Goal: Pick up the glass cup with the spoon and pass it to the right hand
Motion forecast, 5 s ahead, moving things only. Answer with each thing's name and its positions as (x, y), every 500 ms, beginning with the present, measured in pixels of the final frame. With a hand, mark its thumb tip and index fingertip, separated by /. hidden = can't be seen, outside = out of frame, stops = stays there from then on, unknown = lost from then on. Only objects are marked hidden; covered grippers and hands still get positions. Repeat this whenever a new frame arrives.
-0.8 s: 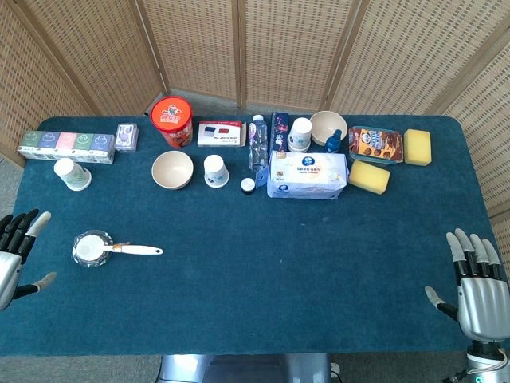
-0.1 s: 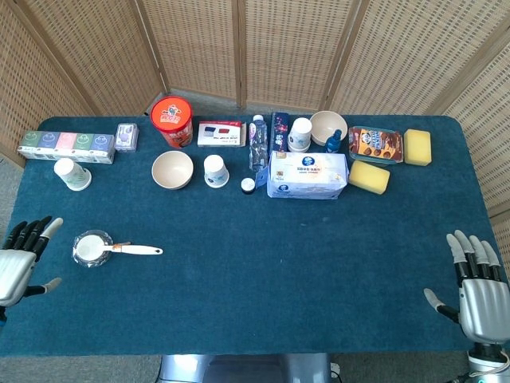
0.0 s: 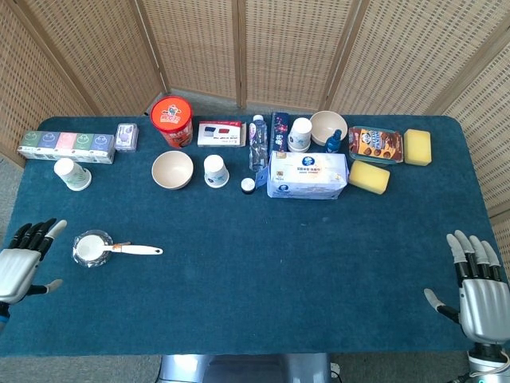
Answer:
glass cup with white spoon: (107, 249) (107, 249) (110, 247) (112, 248) (117, 246) (146, 237) (199, 236) (244, 237) (272, 235) (277, 235) (279, 236)
left robot hand: (62, 282)/(65, 222) (70, 274)/(80, 219) (84, 269)/(97, 219) (92, 266)/(104, 225) (98, 263)/(110, 227) (127, 255)/(142, 218) (179, 252)/(195, 216) (221, 252)/(238, 216) (249, 250)/(265, 215) (255, 250)/(270, 216) (257, 252)/(272, 217)
right robot hand: (426, 290)/(449, 235) (426, 290)/(449, 235) (427, 289)/(451, 234) (427, 289)/(451, 234) (418, 293)/(435, 237) (389, 291)/(394, 235) (361, 274)/(354, 218) (351, 262)/(340, 207) (343, 262)/(331, 207) (319, 267)/(305, 212) (302, 256)/(290, 213)

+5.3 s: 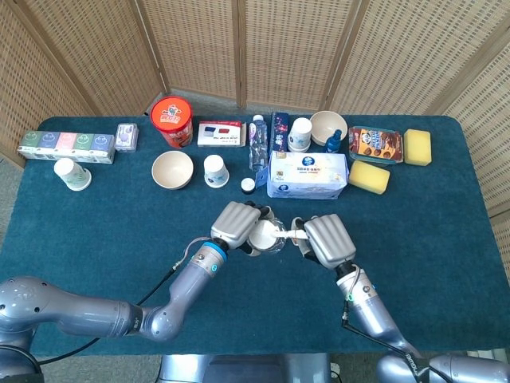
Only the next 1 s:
glass cup with white spoon: (280, 235) (284, 237) (292, 237)
left robot hand: (259, 253)/(273, 217) (260, 255)/(275, 217) (252, 248)/(271, 191)
right robot hand: (299, 239)/(294, 232) (300, 239)/(296, 232) (311, 239)/(306, 234)

